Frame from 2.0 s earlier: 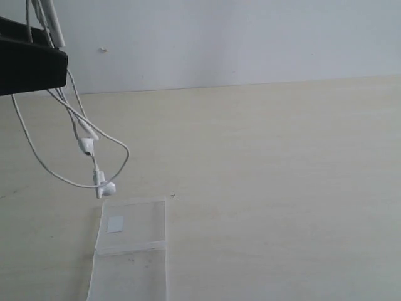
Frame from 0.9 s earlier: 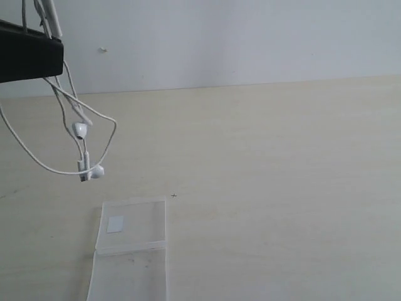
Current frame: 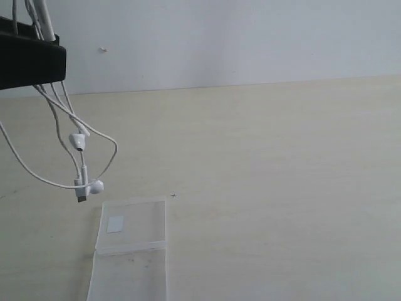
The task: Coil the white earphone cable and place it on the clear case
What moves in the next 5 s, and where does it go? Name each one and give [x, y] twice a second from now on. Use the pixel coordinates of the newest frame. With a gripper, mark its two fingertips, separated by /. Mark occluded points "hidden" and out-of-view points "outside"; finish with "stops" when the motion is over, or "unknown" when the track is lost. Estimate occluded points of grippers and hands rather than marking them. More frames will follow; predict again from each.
white earphone cable: [59, 107] [67, 94] [56, 91] [46, 87] [44, 77] [51, 79] [58, 76] [57, 73] [56, 70] [57, 69] [60, 69]
robot's left gripper: [81, 44]/[96, 65] [95, 63]/[100, 69] [82, 59]/[83, 60] [65, 51]/[66, 52] [52, 45]/[53, 46] [52, 43]/[53, 44] [53, 48]/[54, 49] [49, 40]/[50, 42] [47, 34]/[48, 35] [46, 31]/[47, 32] [45, 35]/[46, 36]
robot's right gripper: outside outside outside outside outside [113, 21]/[115, 20] [125, 63]/[126, 63] [134, 86]/[157, 78] [125, 92]/[172, 68] [104, 72]/[166, 42] [106, 18]/outside

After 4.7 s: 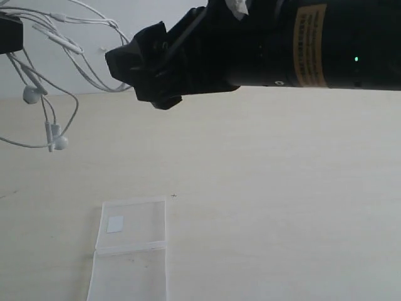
white earphone cable: [58, 68] [63, 70] [64, 86] [67, 125] [80, 163] [105, 195] [114, 219] [124, 248] [121, 247] [121, 254] [121, 257]
robot's left gripper: [46, 31]/[47, 32] [46, 38]/[47, 39] [51, 56]/[52, 58] [47, 96]/[48, 97] [66, 152]/[66, 153] [94, 178]/[94, 179] [106, 197]/[107, 198] [117, 238]/[118, 239] [113, 232]/[114, 233] [113, 242]/[114, 243] [109, 245]/[110, 246]
robot's right gripper: [102, 62]/[165, 33] [98, 23]/outside [98, 53]/[139, 9] outside outside outside outside stops

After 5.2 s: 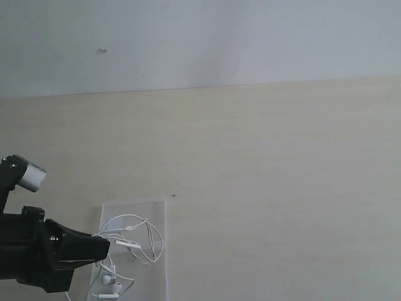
robot's left gripper: [109, 245]/[110, 246] [111, 246]/[112, 246] [113, 258]/[113, 258] [110, 251]/[114, 254] [113, 250]/[123, 254] [112, 239]/[132, 246] [113, 228]/[138, 236] [103, 211]/[130, 220] [95, 186]/[123, 197] [66, 119]/[71, 119] [50, 63]/[50, 63]
robot's right gripper: outside outside outside outside outside outside outside outside outside outside [265, 79]/[282, 75]

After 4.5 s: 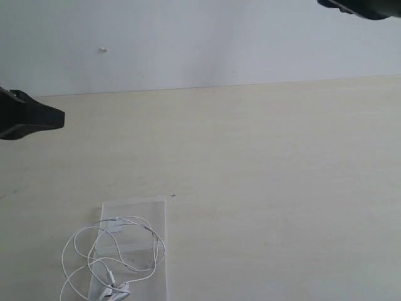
robot's left gripper: [66, 119]/[71, 119] [50, 63]/[50, 63] [4, 41]/[4, 41] outside outside outside outside outside outside outside outside
robot's right gripper: outside [265, 79]/[282, 75] [227, 165]/[240, 156] [239, 168]/[252, 159] [242, 167]/[255, 157] [241, 167]/[254, 157] [242, 167]/[255, 157] [241, 167]/[254, 157] stops

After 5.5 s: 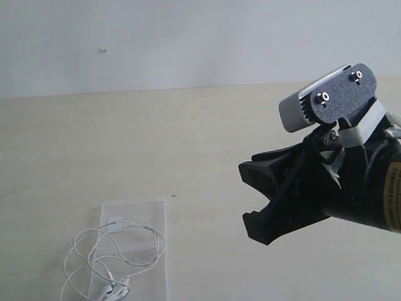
robot's right gripper: [239, 168]/[252, 159] [239, 168]/[252, 159] [239, 168]/[252, 159] [238, 168]/[251, 159] [240, 167]/[252, 158] [333, 87]/[348, 84] outside outside outside outside outside

